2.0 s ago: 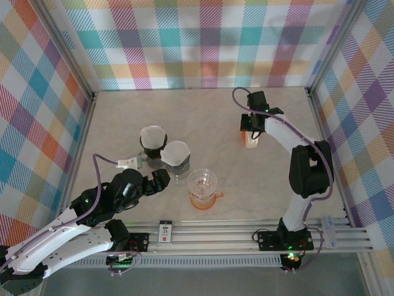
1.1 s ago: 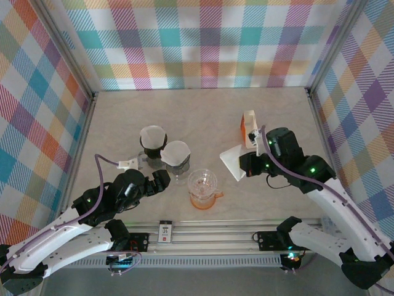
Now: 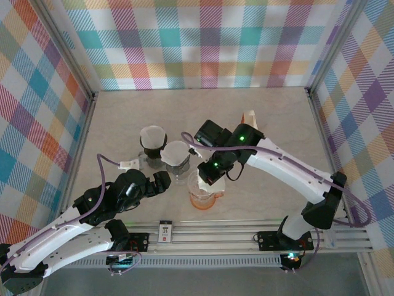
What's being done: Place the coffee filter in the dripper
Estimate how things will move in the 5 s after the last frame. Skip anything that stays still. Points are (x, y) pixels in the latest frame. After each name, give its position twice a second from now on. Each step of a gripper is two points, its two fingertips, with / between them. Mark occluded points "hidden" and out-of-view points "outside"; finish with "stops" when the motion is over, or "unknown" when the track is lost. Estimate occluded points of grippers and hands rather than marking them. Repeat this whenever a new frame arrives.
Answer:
white paper coffee filter: (211, 181) (204, 183) stops
robot's left gripper: (147, 182)/(167, 176) (148, 183)/(169, 177) (149, 183)/(169, 178) (171, 177)/(184, 175) (181, 179)/(188, 179) (185, 176)/(189, 176) (183, 177)/(190, 176) (182, 176)/(190, 176) (182, 176)/(190, 176) (182, 178)/(190, 177) (184, 179)/(190, 179)
robot's right gripper: (204, 178)/(205, 177) (197, 182)/(198, 182) (193, 186)/(201, 179) (207, 176)/(218, 170) (212, 181)/(224, 174) (213, 186)/(225, 178) (209, 182)/(226, 173) (203, 181)/(220, 172) (203, 186)/(220, 177) stops

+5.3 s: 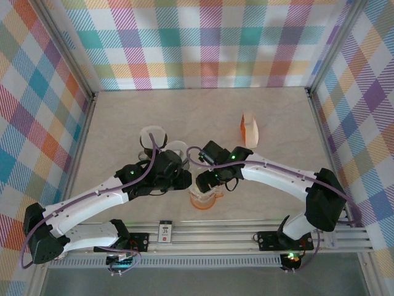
robot's left gripper: (184, 179)/(190, 179) (184, 180)/(190, 179) (184, 180)/(189, 179) (184, 180)/(189, 180) (182, 180)/(191, 180) (179, 176)/(192, 175) (150, 170)/(154, 168) (138, 177)/(138, 177) (126, 165)/(130, 156) (133, 160)/(135, 146) (147, 160)/(148, 149)
robot's right gripper: (202, 186)/(219, 176) (202, 184)/(220, 175) (202, 186)/(219, 177) (205, 175)/(225, 165) (210, 169)/(232, 161) (216, 165)/(239, 157) (221, 167)/(243, 160) (223, 166)/(246, 159) (225, 165)/(248, 159) stops

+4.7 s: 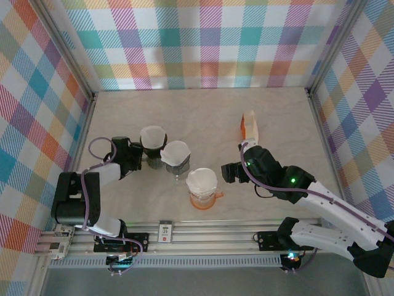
dark dripper with filter: (153, 144) (163, 145) (179, 141) (187, 139) stops
grey glass dripper with filter: (176, 158) (182, 162) (184, 164) stops
robot's left gripper: (141, 159)/(143, 148) (152, 159)/(153, 148) (168, 149)/(170, 139) (172, 143)/(175, 131) (138, 134)/(145, 119) (115, 143)/(134, 134) (115, 149)/(134, 144) (119, 152)/(140, 148) stops
robot's right gripper: (226, 166)/(249, 160) (228, 167)/(251, 161) (230, 170)/(253, 164) (230, 170)/(254, 165) (231, 168)/(254, 163) (230, 168)/(253, 162) (232, 165)/(256, 160) (238, 159)/(262, 156) (260, 141)/(284, 141) (260, 147)/(281, 147) (260, 142)/(280, 141)

